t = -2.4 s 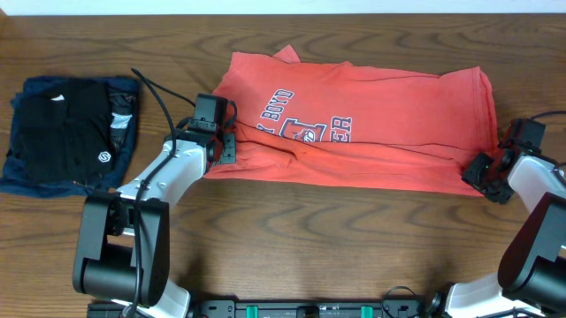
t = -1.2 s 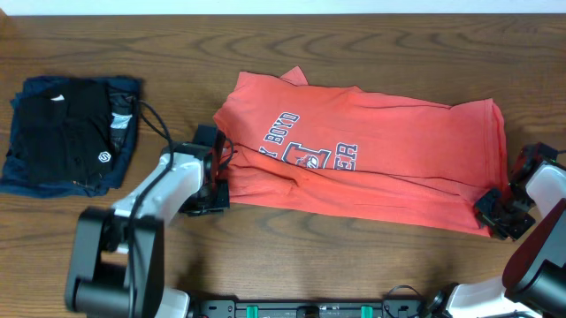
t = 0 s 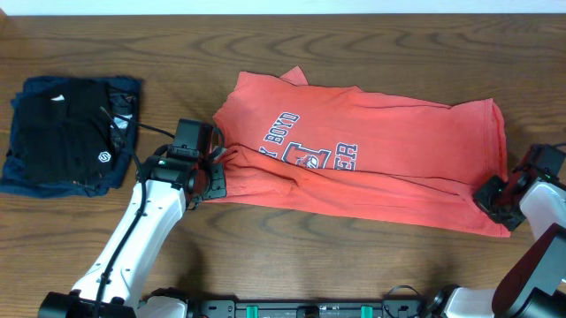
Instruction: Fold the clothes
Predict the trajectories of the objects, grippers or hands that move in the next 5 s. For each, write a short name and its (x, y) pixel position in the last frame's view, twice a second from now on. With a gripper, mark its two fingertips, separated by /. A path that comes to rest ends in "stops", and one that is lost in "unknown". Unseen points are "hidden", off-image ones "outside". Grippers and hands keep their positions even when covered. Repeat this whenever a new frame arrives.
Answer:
red printed T-shirt: (359, 155) (359, 155) (359, 155) (359, 155) (359, 155) (359, 155) (359, 155) (359, 155) (359, 177) (360, 183) (360, 183)
robot's left gripper: (198, 186)/(217, 183) (198, 183)/(218, 180) (203, 163)/(222, 161) (208, 166)/(228, 163) (209, 166)/(228, 163) (209, 165)/(228, 162) (212, 145)/(233, 143) (214, 184)/(234, 183) (207, 227)/(227, 225) (212, 109)/(252, 108) (269, 86)/(301, 100)
robot's right gripper: (485, 205)/(488, 207) (495, 171)/(503, 179) (475, 198)/(481, 204) (468, 207)/(475, 213) (475, 195)/(482, 202) (489, 162)/(500, 172) (473, 170)/(485, 179) (470, 195)/(482, 205) (485, 221)/(496, 231) (468, 147)/(502, 169) (452, 147)/(485, 165)

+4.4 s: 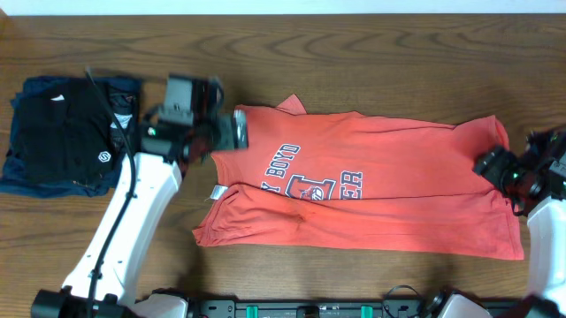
red printed T-shirt: (360, 183) (360, 183) (360, 183) (360, 183) (360, 183) (360, 183) (360, 183) (360, 183) (360, 187) (358, 201) (357, 211)
robot's left gripper: (206, 130)/(246, 127) (261, 81)/(295, 92) (274, 96)/(302, 113) (285, 109)/(286, 109) (279, 71)/(280, 72) (272, 96)/(273, 97) (269, 99)/(270, 100) (269, 100)/(270, 100) (252, 100)/(253, 100) (231, 139)/(232, 139) (235, 160)/(236, 160)
robot's right gripper: (477, 156)/(505, 177) (452, 147)/(486, 165) (452, 148)/(484, 165) (456, 150)/(486, 165) (466, 152)/(494, 169) (478, 126)/(507, 142) (484, 104)/(510, 119) (493, 121)/(493, 121) (500, 137)/(500, 137) (514, 173)/(515, 173) (515, 184)/(516, 185)

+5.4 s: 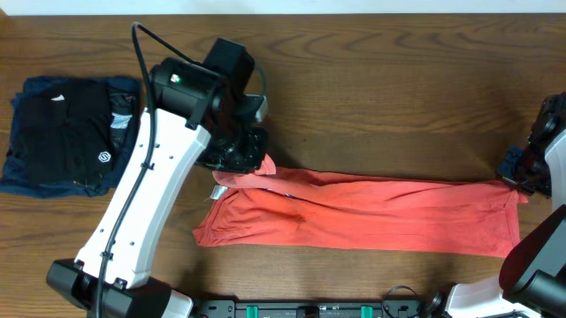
robot's left gripper: (251, 169)/(252, 169) (246, 184)/(247, 184) (244, 187)/(245, 187) (243, 197)/(244, 197) (239, 201)/(240, 202) (260, 159)/(261, 159) (244, 193)/(246, 194) (239, 186)/(240, 186) (263, 177)/(264, 177) (335, 208)/(336, 209) (331, 205)/(344, 212)
robot's right gripper: (517, 188)/(518, 189) (514, 189)/(518, 191) (511, 194)/(522, 199) (491, 206)/(501, 211) (481, 225)/(489, 231) stops

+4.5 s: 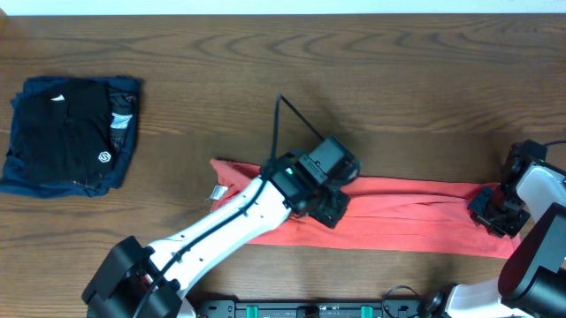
robot's left gripper: (335, 208)/(336, 209) (331, 205)/(344, 212) (276, 160)/(288, 164) (236, 187)/(244, 189) (231, 210)/(238, 210) (254, 181)/(274, 183) (293, 198)/(316, 206) (311, 195)/(311, 196) (317, 175)/(330, 179) (268, 174)/(285, 178) (236, 182)/(252, 183)

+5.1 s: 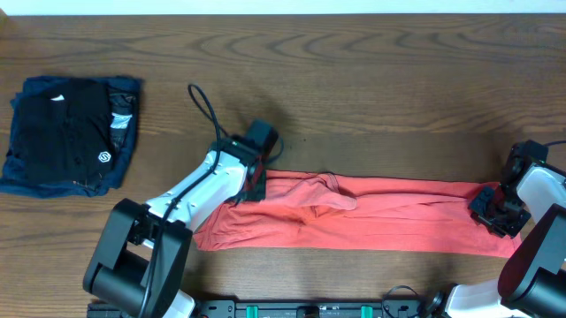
robot's left gripper: (232, 194)/(247, 195) (210, 210)/(223, 209) (270, 181)/(285, 182) (306, 217)/(320, 220) (287, 204)/(306, 207) (253, 180)/(278, 180) (253, 181)/(278, 181) (253, 181)/(278, 181) (246, 177)/(271, 176) (237, 173)/(261, 170) (237, 173)/(261, 170)
robot's right gripper: (481, 223)/(492, 231) (481, 223)/(492, 231) (481, 223)/(492, 231) (481, 223)/(492, 231) (477, 221)/(490, 231) (484, 185)/(516, 199) (491, 210)/(527, 223) (490, 211)/(516, 223) (502, 207)/(504, 208) (529, 180)/(530, 180) (466, 178)/(467, 178)

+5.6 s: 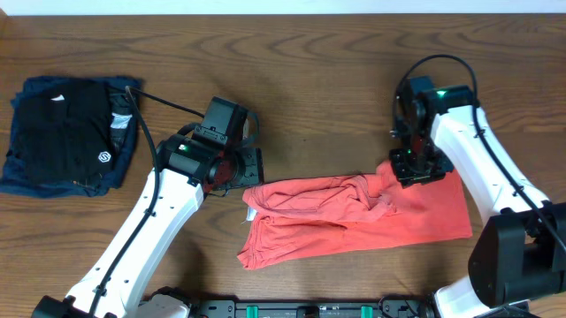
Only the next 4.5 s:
red printed T-shirt: (356, 213) (356, 213) (356, 213) (347, 209) (311, 189) (288, 173) (313, 187) (338, 200) stops
robot's left gripper: (237, 173)/(261, 171) (233, 179)/(262, 176) (242, 219)/(273, 214) (278, 224)/(283, 223) (220, 158)/(222, 158) (231, 132)/(233, 132) (326, 173)/(328, 174) (346, 194)/(353, 198) (314, 140)/(342, 158) (287, 154)/(313, 163)
robot's right gripper: (403, 185)/(418, 183) (418, 180)/(436, 179) (423, 176)/(446, 175) (423, 175)/(446, 175) (427, 174)/(451, 174) (436, 176)/(460, 177) (434, 177)/(458, 178) (432, 177)/(457, 178) (426, 175)/(453, 176) (384, 177)/(406, 175)

